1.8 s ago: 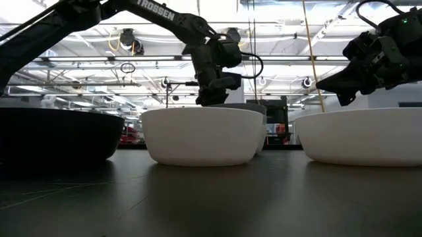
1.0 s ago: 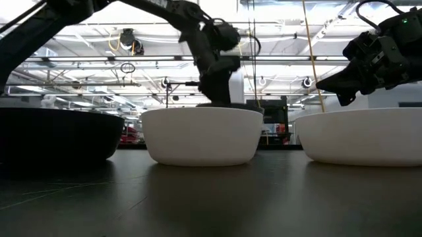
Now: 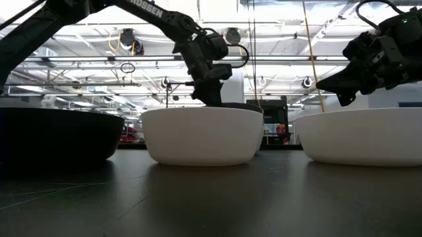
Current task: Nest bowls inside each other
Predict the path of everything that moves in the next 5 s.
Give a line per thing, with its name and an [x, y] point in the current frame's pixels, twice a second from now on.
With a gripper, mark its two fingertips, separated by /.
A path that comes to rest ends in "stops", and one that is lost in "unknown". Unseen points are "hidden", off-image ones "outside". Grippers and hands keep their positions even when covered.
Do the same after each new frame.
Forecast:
pale blue bowl: [226, 139] [220, 139] [224, 139] [228, 139] [233, 139] [237, 139] stops
gray bowl: [227, 129] hidden hidden [228, 129] [233, 129] [237, 128] stops
dark gray bowl: [227, 120] [221, 122] [225, 123] [229, 123] [233, 122] [237, 121] stops
left gripper: [220, 116]/[224, 114] [211, 124]/[214, 122] [213, 124]/[217, 122] [216, 124]/[219, 122] [217, 125]/[220, 123] [219, 125]/[222, 123] [220, 118]/[224, 115] [214, 101]/[220, 96] [185, 73]/[188, 69] [157, 45]/[157, 42] [128, 40]/[126, 38]

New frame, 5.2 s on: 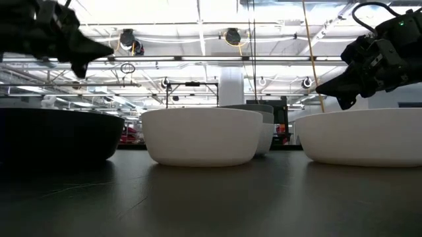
white bowl: [371, 137] [371, 137] [371, 137] [371, 137] [371, 137] [371, 137] [371, 137] [371, 137] [375, 128] [376, 102] [360, 70]
left gripper: [115, 52]/[113, 50] [112, 73]/[110, 71] [111, 72]/[109, 70] [111, 72]/[109, 70] [111, 72]/[109, 70] [112, 74]/[110, 72] [112, 83]/[111, 81] stops
right gripper: [315, 90]/[317, 92] [315, 90]/[317, 92] [316, 86]/[318, 88] [328, 82]/[327, 92] [341, 78]/[336, 95] [354, 80]/[346, 102] [373, 106]/[358, 119] [375, 121]/[365, 127] [373, 127]/[368, 129] [369, 110]/[365, 113] [362, 74]/[359, 78]

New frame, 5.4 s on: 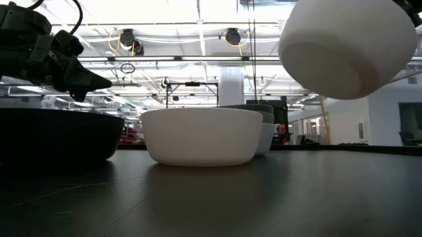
pale blue bowl: [237, 139] [237, 139] [237, 139] [237, 139] [237, 139] [237, 139] [237, 139] [244, 139] [257, 139] stops
gray bowl: [237, 128] [237, 128] [237, 128] [237, 128] [237, 128] [237, 128] [237, 128] [244, 128] [256, 128] stops
dark gray bowl: [237, 121] [237, 121] [237, 121] [237, 121] [237, 121] [237, 121] [237, 121] [244, 121] [256, 122] stops
white bowl: [347, 45] [332, 61] [307, 60] [284, 55] [261, 49] [243, 64] [238, 81] [245, 94] [256, 110] stops
right gripper: [356, 46]/[354, 49] [342, 58]/[341, 61] [315, 61]/[314, 65] [292, 58]/[292, 61] [269, 54]/[270, 57] [249, 68]/[251, 71] [242, 84]/[245, 86] [248, 96]/[251, 97] [257, 109]/[259, 111] stops

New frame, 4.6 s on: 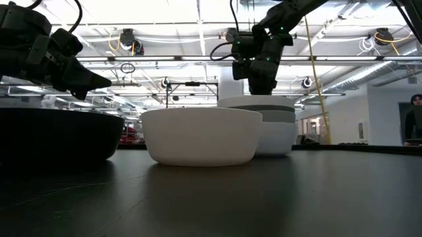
left gripper: [112, 84]/[111, 82] [112, 84]/[111, 82] [112, 84]/[111, 82] [112, 84]/[111, 82] [112, 84]/[110, 82] [111, 84]/[110, 82] [111, 84]/[110, 82] [111, 84]/[110, 82] [111, 84]/[110, 82] [107, 76]/[105, 78] [101, 65]/[99, 73]
right gripper: [258, 112]/[260, 113] [258, 110]/[261, 113] [258, 108]/[260, 113] [254, 96]/[256, 98] [249, 83]/[253, 83] [259, 74]/[263, 73] [291, 70]/[294, 71] [305, 73]/[307, 75] [311, 64]/[313, 66] [314, 68]/[316, 70] [317, 76]/[319, 78]

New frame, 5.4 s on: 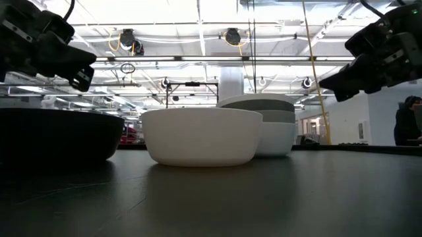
black bowl: [51, 136] [51, 136] [51, 136] [51, 136] [51, 136] [51, 136] [51, 136] [55, 131] [80, 107] [97, 85] [100, 62]
left gripper: [97, 57]/[94, 70] [85, 50]/[91, 65] [69, 44]/[92, 66] [67, 72]/[94, 87] [70, 109]/[90, 111] [63, 127]/[82, 123] [65, 130]/[79, 125] [67, 127]/[73, 123] [80, 112]/[84, 108] [91, 92]/[94, 88] [94, 66]/[97, 62]

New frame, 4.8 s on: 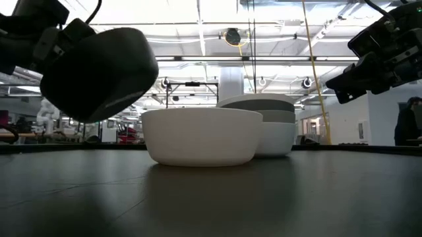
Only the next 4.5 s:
pale blue bowl: [257, 139] [257, 139] [257, 139] [257, 139] [257, 139] [257, 139] [257, 139] [257, 139] [255, 139] [243, 139]
gray bowl: [256, 128] [256, 128] [256, 128] [256, 128] [256, 128] [256, 128] [256, 128] [256, 128] [255, 127] [243, 128]
dark gray bowl: [256, 118] [256, 118] [256, 118] [256, 118] [256, 118] [256, 118] [256, 118] [256, 118] [254, 117] [242, 118]
white bowl: [256, 111] [256, 111] [256, 111] [256, 111] [256, 111] [256, 111] [256, 111] [256, 111] [253, 111] [241, 109]
black bowl: [100, 75] [99, 46] [117, 39] [141, 21] [194, 22] [229, 29] [238, 47] [245, 65] [249, 88] [240, 104]
left gripper: [94, 78]/[97, 74] [94, 52]/[97, 49] [110, 49]/[112, 46] [135, 32]/[137, 29] [186, 33]/[189, 30] [219, 42]/[221, 38] [225, 59]/[228, 56] [228, 77]/[232, 74] [228, 99]/[232, 96] [221, 110]/[226, 107]

